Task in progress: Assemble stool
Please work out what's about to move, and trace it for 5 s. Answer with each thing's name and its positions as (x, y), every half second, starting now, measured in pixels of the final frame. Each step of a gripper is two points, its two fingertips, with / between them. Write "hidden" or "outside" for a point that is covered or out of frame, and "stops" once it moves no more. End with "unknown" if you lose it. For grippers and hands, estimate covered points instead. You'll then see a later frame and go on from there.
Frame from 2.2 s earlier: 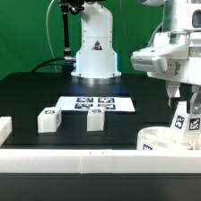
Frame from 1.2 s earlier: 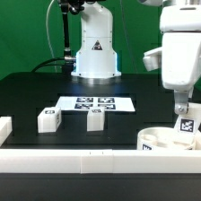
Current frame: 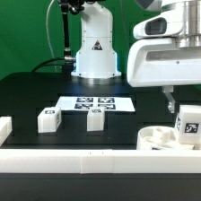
white stool leg: (189, 126) (186, 126) (184, 125) (184, 124) (183, 124) stops
gripper: (180, 112)/(199, 111) (178, 111)/(199, 111) (180, 110)/(199, 112) (186, 109)/(199, 112) (188, 109)/(194, 114) (190, 106)/(198, 112) (187, 101)/outside (186, 96)/outside (182, 98)/outside (180, 96)/outside (183, 100)/outside

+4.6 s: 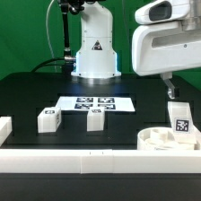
white stool leg: (182, 124) (182, 124) (182, 124) (182, 124) (181, 124) (180, 123) (182, 123) (185, 123) (187, 124) (188, 124) (189, 126)
round white stool seat: (167, 143) (167, 143) (167, 143) (167, 143) (166, 143) (164, 143) (165, 143) (166, 143) (167, 143) (166, 143) (165, 140)
gripper: (180, 97)/outside (184, 101)/outside (187, 105)/(198, 95) (185, 115)/(192, 104) (184, 119)/(191, 108) (185, 117)/(189, 111) (179, 116)/(194, 112) (178, 115)/(199, 114) (179, 114)/(199, 115) (180, 113)/(199, 116) (184, 113)/(196, 117)

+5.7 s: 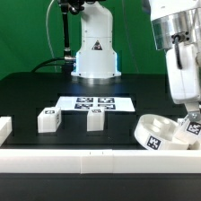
white stool leg: (191, 129) (184, 123) stops
round white stool seat: (162, 136) (159, 139) stops
gripper: (198, 113)/(197, 119) outside/(196, 121) (195, 89)/(195, 95) (188, 93)/(194, 99) (152, 91)/(164, 92) (141, 92)/(160, 95) (129, 96)/(148, 98) (115, 96)/(148, 97) (104, 100)/(142, 96) (99, 102)/(137, 99) (90, 103)/(126, 102)

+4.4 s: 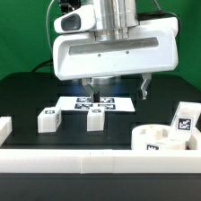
white stool leg: (96, 118) (96, 118) (96, 118) (96, 118) (96, 118) (96, 118) (96, 118) (96, 118) (97, 116) (99, 113) (102, 100)
gripper: (99, 102)/(137, 99) (95, 102)/(131, 101) (90, 104)/(126, 104) (82, 110)/(116, 111) (77, 108)/(111, 108) (79, 108)/(112, 108) (83, 112)/(114, 113) (81, 121)/(111, 122) (88, 124)/(107, 124) (90, 123)/(105, 124) (94, 103)/(110, 103)

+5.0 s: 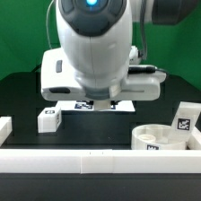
white stool leg: (102, 100) (104, 107) (107, 106) (115, 104) (124, 103) (135, 101) (147, 101) (163, 103) (160, 106) (148, 107) (141, 108)
gripper: (94, 103)/(110, 103) (95, 110)/(112, 110) (98, 104)/(117, 104) (106, 92)/(125, 92) (115, 92)/(135, 92) (122, 92)/(142, 92) (142, 88)/(162, 87) (154, 89)/(175, 87) (157, 91)/(179, 89) (136, 89)/(157, 88) (129, 91)/(149, 90)

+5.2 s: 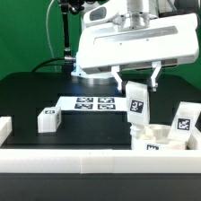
white stool leg: (184, 123) (184, 123) (184, 123) (184, 123) (184, 123) (182, 123) (176, 123) (178, 123) stops
white stool leg: (138, 108) (138, 107) (141, 107) (149, 108) (147, 111) (147, 114) (140, 117) (139, 118) (137, 119) stops
round white stool seat: (159, 140) (159, 140) (159, 140) (159, 140) (159, 140) (157, 141) (152, 140) stops
gripper: (127, 91)/(147, 90) (134, 90)/(154, 88) (129, 91)/(149, 89) (139, 92)/(159, 90) (137, 94)/(157, 92) (139, 99)/(159, 97) (131, 102)/(150, 101) (129, 103)/(159, 101) (116, 87)/(156, 85) (114, 82)/(155, 79) (110, 88)/(150, 85)

